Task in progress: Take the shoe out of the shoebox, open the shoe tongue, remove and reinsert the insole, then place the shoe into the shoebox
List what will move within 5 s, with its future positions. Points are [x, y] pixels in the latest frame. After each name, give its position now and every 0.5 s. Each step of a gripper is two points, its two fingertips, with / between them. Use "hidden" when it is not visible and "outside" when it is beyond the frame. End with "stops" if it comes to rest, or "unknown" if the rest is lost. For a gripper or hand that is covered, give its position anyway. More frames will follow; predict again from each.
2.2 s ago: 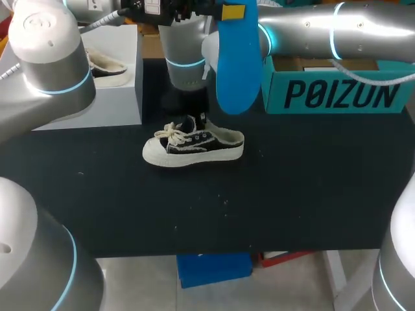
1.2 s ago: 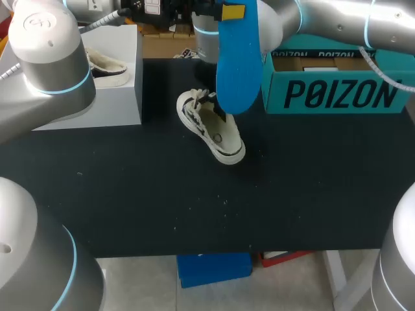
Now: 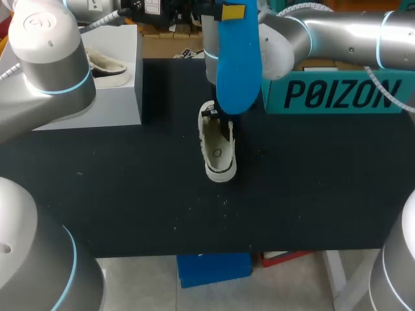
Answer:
white and blue insole: [238, 45] [238, 45] [238, 45] [238, 45] [238, 45] [239, 46] [241, 50] [240, 65] [241, 78] [240, 98] [234, 120]
robot's left gripper: [244, 9]/[244, 11] [244, 9]/[244, 11] [244, 9]/[244, 11] [244, 9]/[244, 11] [244, 9]/[244, 11] [244, 9]/[244, 11] [250, 20]/[249, 23] [261, 59]/[260, 64] [261, 64]/[260, 69] [259, 96]/[258, 101] [245, 123]/[244, 128]
robot's right gripper: [229, 140]/[230, 139] [218, 132]/[240, 133] [227, 119]/[254, 127] [239, 111]/[262, 123] [245, 104]/[262, 121] [259, 94]/[262, 116] [266, 93]/[259, 113] stops

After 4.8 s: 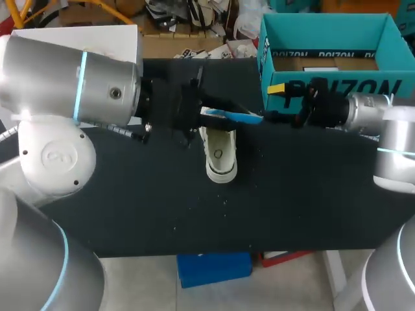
white and blue insole: [234, 116] [233, 127] [231, 142] [230, 156] [232, 159] [235, 153] [237, 135] [236, 133] [235, 125] stops
robot's left gripper: [250, 115]/[249, 120] [245, 128]/[244, 133] [242, 159]/[241, 163] [240, 170]/[239, 174] [240, 186]/[239, 189] [240, 182]/[240, 184] [243, 163]/[242, 164] [243, 161]/[242, 162] [241, 152]/[240, 154] stops
robot's right gripper: [266, 91]/[259, 112] [266, 91]/[259, 112] [266, 91]/[259, 112] [266, 91]/[259, 112] [266, 91]/[259, 112] [266, 91]/[259, 112] [266, 91]/[259, 112] [266, 91]/[259, 112] [266, 91]/[259, 112] [264, 98]/[260, 118] [252, 102]/[252, 121]

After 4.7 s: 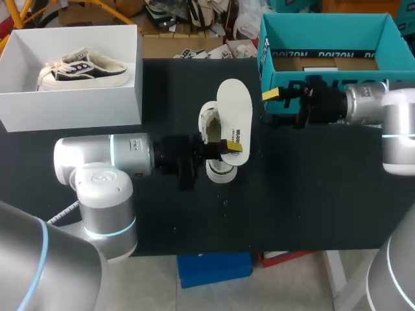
robot's left gripper: [241, 149]/[240, 151] [241, 149]/[240, 151] [241, 149]/[240, 151] [241, 149]/[240, 151] [241, 145]/[236, 153] [226, 138]/[206, 154] [226, 131]/[197, 144] [239, 127]/[206, 141] [250, 131]/[213, 140] [252, 132]/[214, 136] [253, 128]/[215, 131]
robot's right gripper: [261, 98]/[259, 119] [245, 106]/[246, 122] [234, 112]/[235, 122] [231, 117]/[232, 120] stops

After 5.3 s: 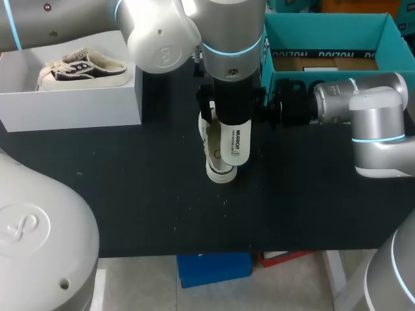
robot's left gripper: [252, 119]/[215, 122] [246, 104]/[212, 109] [243, 94]/[209, 99] [244, 84]/[211, 89] [245, 75]/[212, 81] [249, 90]/[214, 95] [251, 115]/[214, 120] [248, 137]/[212, 141] [229, 134]/[198, 143] [221, 133]/[197, 146] [214, 132]/[199, 149]

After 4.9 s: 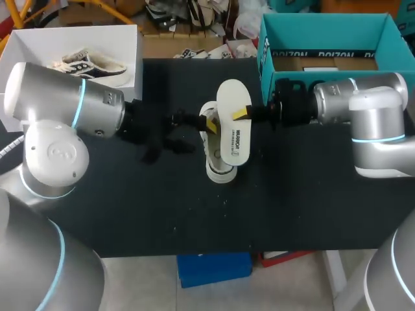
white and blue insole: [234, 122] [234, 122] [234, 122] [234, 122] [234, 122] [235, 120] [229, 129] [218, 145] [207, 160] [202, 167] [204, 175]
robot's left gripper: [215, 132]/[198, 149] [210, 130]/[198, 147] [216, 129]/[208, 144] [227, 127]/[223, 134] [233, 126]/[230, 131] [235, 126]/[234, 128] [232, 128]/[232, 129] [214, 153]/[213, 154] [202, 168]/[201, 170] [202, 169]/[201, 170] [203, 177]/[202, 178]
robot's right gripper: [231, 118]/[231, 119] [231, 118]/[231, 119] [231, 118]/[231, 119] [231, 118]/[231, 119] [231, 118]/[231, 119] [232, 118]/[232, 119] [237, 108]/[238, 119] [259, 106]/[265, 127] [266, 106]/[279, 127] [266, 106]/[278, 127] [268, 111]/[284, 132]

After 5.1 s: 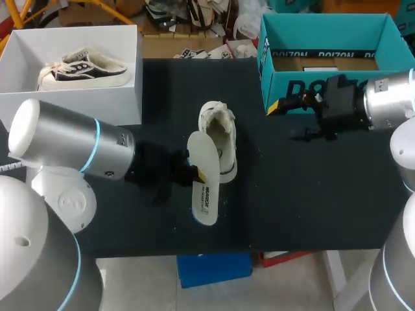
white and blue insole: [204, 178] [207, 179] [214, 184] [216, 182] [217, 179] [219, 170] [221, 163] [221, 154] [221, 149] stops
robot's left gripper: [204, 180]/[203, 181] [207, 182]/[206, 183] [214, 187]/[213, 188] [216, 185]/[215, 186] [217, 180]/[215, 181] [220, 172]/[218, 173] [223, 164]/[222, 165] [221, 155]/[219, 156] [223, 148]/[221, 149] [228, 152]/[220, 158] [224, 159]/[221, 160]
robot's right gripper: [269, 113]/[285, 134] [279, 125]/[298, 146] stops

